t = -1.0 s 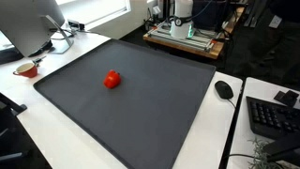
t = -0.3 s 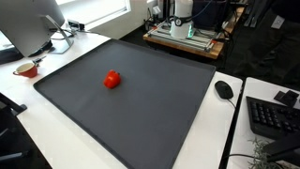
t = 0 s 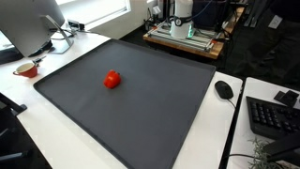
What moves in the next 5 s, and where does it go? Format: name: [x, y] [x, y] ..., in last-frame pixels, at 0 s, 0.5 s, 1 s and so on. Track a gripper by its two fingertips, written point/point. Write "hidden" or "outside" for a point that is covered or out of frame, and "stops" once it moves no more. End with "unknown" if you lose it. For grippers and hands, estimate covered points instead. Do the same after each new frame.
gripper: outside [133, 1]/[150, 5] [136, 16]/[151, 20] [129, 23]/[143, 27] [127, 43]/[139, 47] [123, 53]/[134, 57] [121, 55]/[132, 59] [118, 60]/[129, 64] [116, 66]/[124, 69] [115, 71]/[122, 73] [115, 74]/[119, 75]

